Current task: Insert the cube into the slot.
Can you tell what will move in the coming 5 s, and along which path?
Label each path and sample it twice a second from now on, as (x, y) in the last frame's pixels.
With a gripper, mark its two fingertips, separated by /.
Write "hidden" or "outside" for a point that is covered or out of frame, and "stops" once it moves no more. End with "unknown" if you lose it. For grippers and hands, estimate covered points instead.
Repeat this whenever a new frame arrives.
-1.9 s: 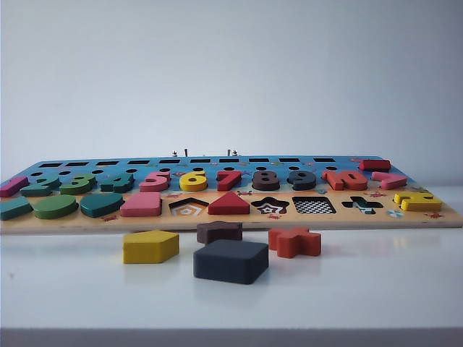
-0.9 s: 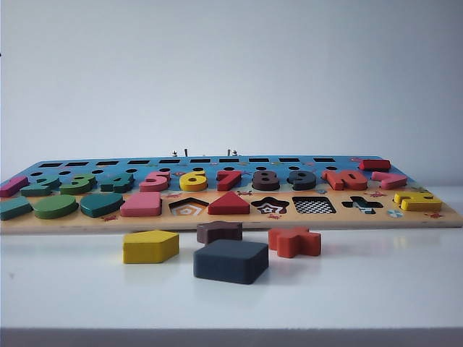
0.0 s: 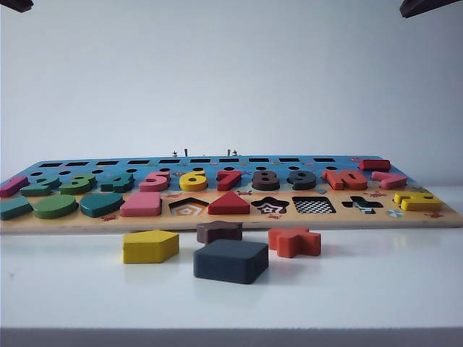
robot's left gripper: (28, 11)/(28, 11) (37, 17)/(37, 17) stops
robot's right gripper: (408, 11)/(409, 11) (361, 1)/(371, 12) (338, 34)/(360, 79) (283, 93)/(303, 122) (223, 116)/(253, 133) (197, 205)/(240, 201) (199, 244)/(242, 230) (194, 266)/(237, 244) (202, 265)/(241, 242) (215, 282)/(250, 256) (220, 280)/(248, 259)

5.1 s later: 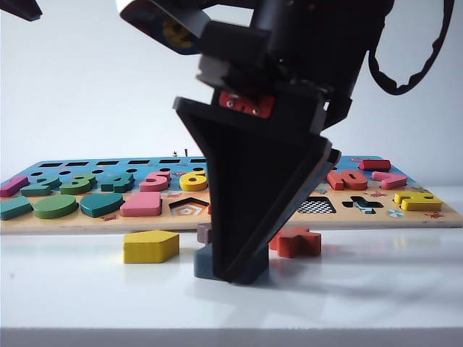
dark blue square block: (231, 261) (231, 261) (221, 215) (238, 154) (299, 123) (298, 119) (316, 159) (315, 172) (315, 185) (315, 189) (315, 191)
robot's right gripper: (222, 279)/(246, 260) (224, 277)/(245, 261) (219, 253)/(240, 241) (231, 131)/(244, 127) (311, 125)/(313, 116) (305, 121)/(299, 109) (314, 163)/(307, 151) (324, 182)/(316, 169) (324, 198)/(316, 184) (323, 200)/(315, 186) (323, 205)/(315, 191)

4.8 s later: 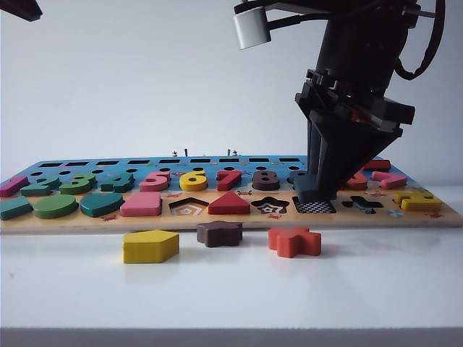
dark blue square block: (315, 189) (315, 195) (314, 195) (314, 196) (314, 196) (313, 196) (314, 198) stops
robot's right gripper: (323, 200)/(315, 186) (324, 208)/(316, 193) (322, 208)/(314, 193) (322, 208)/(314, 193) (322, 208)/(314, 194) (319, 208)/(312, 194) (322, 209)/(314, 193) (322, 210)/(314, 192) (319, 190)/(314, 173) (294, 140)/(309, 131) (295, 96)/(320, 98)

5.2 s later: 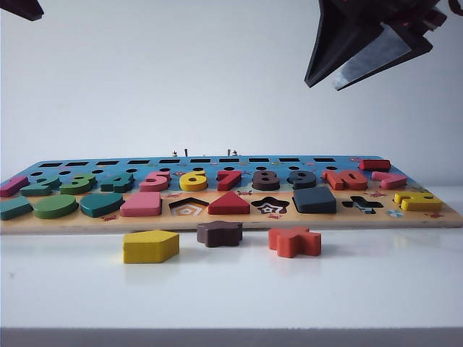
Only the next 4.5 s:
robot's left gripper: (39, 18)/(39, 18) (39, 18)/(39, 18) (39, 7)/(39, 7) outside (3, 5)/(3, 5) outside outside outside outside outside
robot's right gripper: (310, 85)/(337, 89) (382, 89)/(413, 96) (457, 74)/outside outside outside outside outside outside outside outside

